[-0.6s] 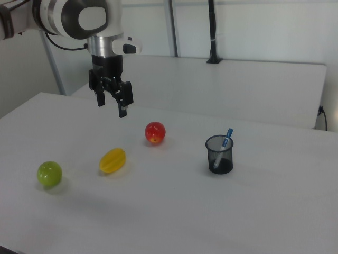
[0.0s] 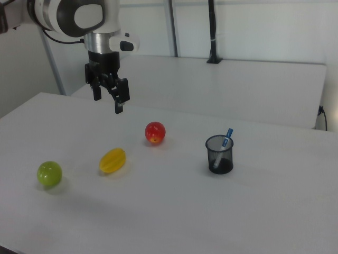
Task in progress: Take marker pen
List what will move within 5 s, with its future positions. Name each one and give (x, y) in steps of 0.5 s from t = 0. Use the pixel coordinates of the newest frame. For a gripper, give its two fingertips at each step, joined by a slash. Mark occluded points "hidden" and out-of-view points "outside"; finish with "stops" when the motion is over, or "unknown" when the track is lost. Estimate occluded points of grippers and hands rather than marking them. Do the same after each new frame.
blue and white marker pen: (223, 148) (223, 148) (223, 148) (223, 148) (223, 148) (223, 148) (223, 149) (224, 149) (224, 145) (224, 131) (223, 116)
gripper: (114, 113)/(94, 101) (160, 102)/(139, 88) (199, 105)/(180, 92) (222, 121)/(203, 108) (225, 129)/(209, 122) (227, 130)/(217, 126) (229, 132)/(219, 128) (231, 132)/(223, 129) (231, 132)/(227, 130) (237, 116)/(233, 114) (236, 92)/(232, 91)

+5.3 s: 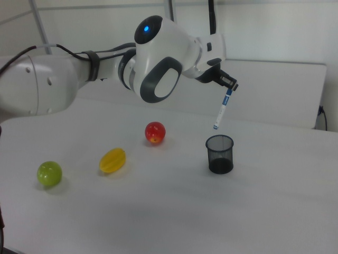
blue and white marker pen: (223, 107) (182, 122) (142, 138) (114, 153) (114, 166) (114, 180) (116, 188) stops
gripper: (232, 87)/(228, 85) (199, 96)/(196, 94) (150, 121)/(147, 119) (119, 139)/(115, 138) (116, 153)/(113, 152) (121, 163)/(117, 163) (125, 175)/(121, 174) (130, 174)/(119, 172) (141, 151)/(122, 143) (133, 131)/(112, 122) (118, 131)/(96, 123)

